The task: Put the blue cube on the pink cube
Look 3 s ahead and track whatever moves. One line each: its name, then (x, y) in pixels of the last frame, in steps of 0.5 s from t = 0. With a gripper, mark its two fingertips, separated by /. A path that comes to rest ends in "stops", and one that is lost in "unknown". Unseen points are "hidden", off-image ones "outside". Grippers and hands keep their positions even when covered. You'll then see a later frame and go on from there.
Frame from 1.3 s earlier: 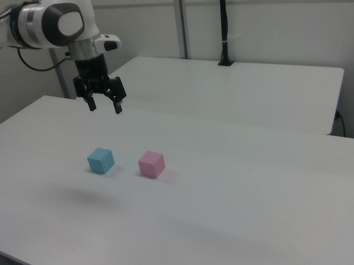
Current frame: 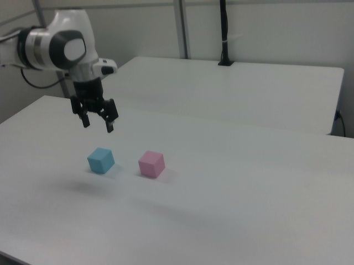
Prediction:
blue cube: (101, 161) (101, 161) (101, 161) (101, 161) (102, 161) (118, 154) (150, 142)
gripper: (111, 132)/(89, 127) (112, 157)/(93, 153) (114, 159)/(95, 154) (111, 158)/(92, 153) (107, 163)/(93, 159) (118, 151)/(105, 149) (157, 144)/(144, 142)

